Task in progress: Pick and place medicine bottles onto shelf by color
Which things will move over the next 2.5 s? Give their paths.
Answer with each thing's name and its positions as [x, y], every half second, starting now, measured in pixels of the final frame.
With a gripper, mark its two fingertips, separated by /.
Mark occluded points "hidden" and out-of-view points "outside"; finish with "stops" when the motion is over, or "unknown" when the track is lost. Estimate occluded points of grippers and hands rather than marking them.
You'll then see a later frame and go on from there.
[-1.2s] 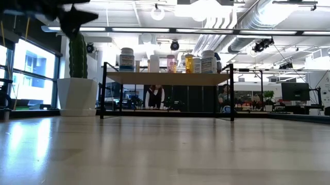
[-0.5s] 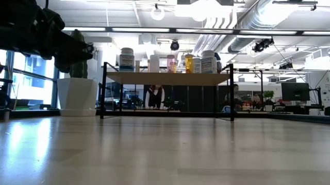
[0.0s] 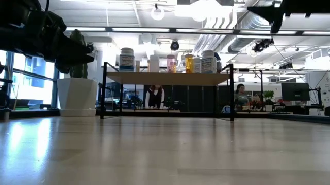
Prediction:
robot's right gripper: outside/[245, 8] [245, 34]/[244, 44] [253, 35]/[250, 45] [252, 46]/[250, 55] stops

